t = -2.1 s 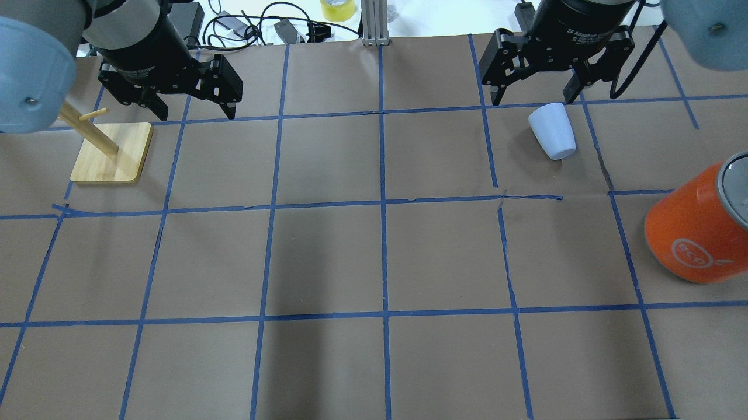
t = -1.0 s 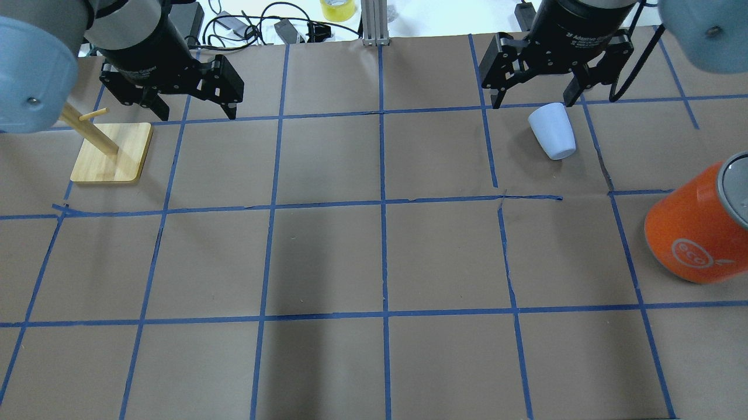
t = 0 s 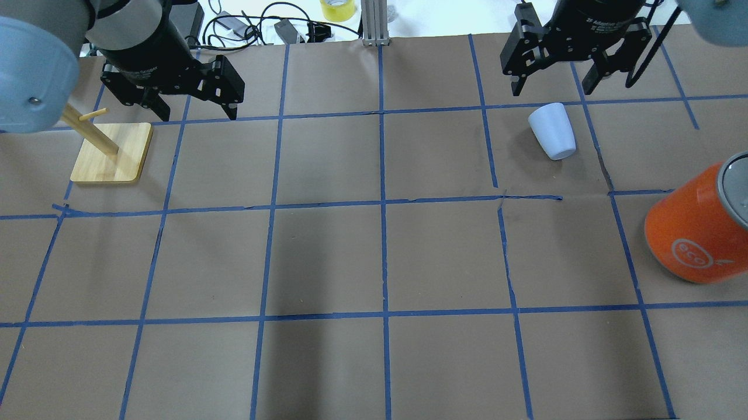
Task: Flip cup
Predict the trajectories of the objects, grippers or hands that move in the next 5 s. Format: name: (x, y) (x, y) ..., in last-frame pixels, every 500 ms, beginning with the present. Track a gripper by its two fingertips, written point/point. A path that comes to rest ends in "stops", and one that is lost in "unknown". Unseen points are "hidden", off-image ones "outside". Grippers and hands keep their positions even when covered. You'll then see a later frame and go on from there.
pale blue cup: (553, 131) (553, 131) (553, 131) (553, 131) (536, 125) (516, 121) (429, 142) (382, 165) (364, 180) (361, 183) (356, 187)
robot's left gripper: (171, 116)/(232, 114) (171, 116)/(232, 114) (172, 116)/(233, 114) (172, 116)/(232, 114) (173, 116)/(233, 114) (174, 115)/(234, 113) (167, 114)/(228, 112) (156, 117)/(218, 116) (148, 119)/(209, 119) (147, 123)/(208, 123) (156, 136)/(215, 134)
robot's right gripper: (531, 83)/(596, 83) (557, 81)/(613, 83) (541, 104)/(584, 102) (537, 127)/(575, 122) (536, 133)/(568, 128) (498, 127)/(527, 115) (409, 160)/(425, 134) (369, 190)/(368, 159) (364, 197)/(361, 167) (360, 201)/(356, 171) (358, 203)/(355, 167)

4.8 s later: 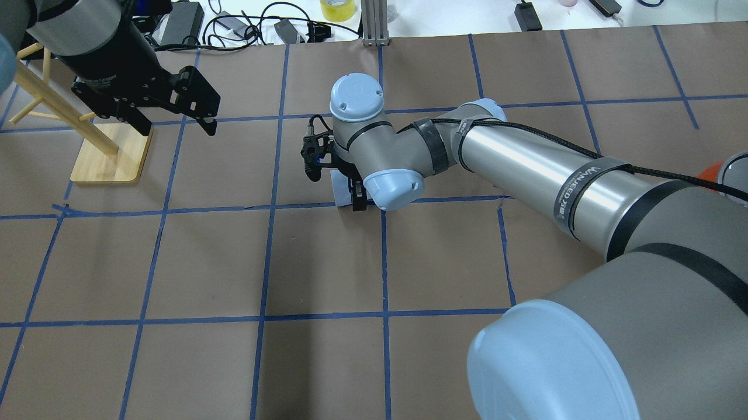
robot's left gripper: (152, 131)/(211, 129) (160, 140)/(218, 135) (169, 152)/(217, 142) (247, 160)/(278, 142) (301, 159)/(325, 139) (322, 164)/(344, 146) (339, 173)/(359, 154) (341, 176)/(361, 156) (341, 189)/(363, 166) (352, 188)/(367, 171) (358, 176)/(360, 173)
robot's right gripper: (358, 202)/(355, 170) (360, 199)/(357, 161) (391, 190)/(390, 146) (466, 172)/(476, 123) (512, 168)/(537, 123) (531, 159)/(580, 124) (522, 148)/(586, 131) (512, 138)/(580, 135) (509, 135)/(577, 134) (502, 129)/(568, 128) (502, 129)/(568, 128)

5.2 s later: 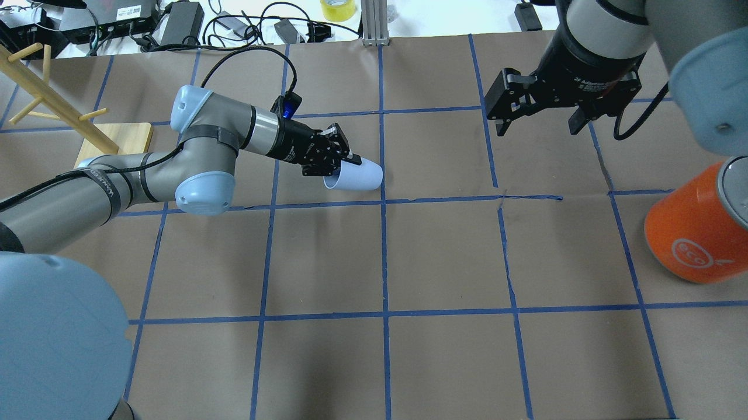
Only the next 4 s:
pale blue cup: (354, 175) (331, 152) (275, 140) (239, 138) (204, 136) (201, 139) stops
robot's left gripper: (357, 165)/(359, 162) (342, 139)/(344, 137) (287, 129)/(290, 127) (223, 122)/(227, 122) (212, 129)/(216, 129) (216, 138)/(220, 138) (210, 136)/(224, 136) (180, 120)/(222, 119) (158, 113)/(216, 115)

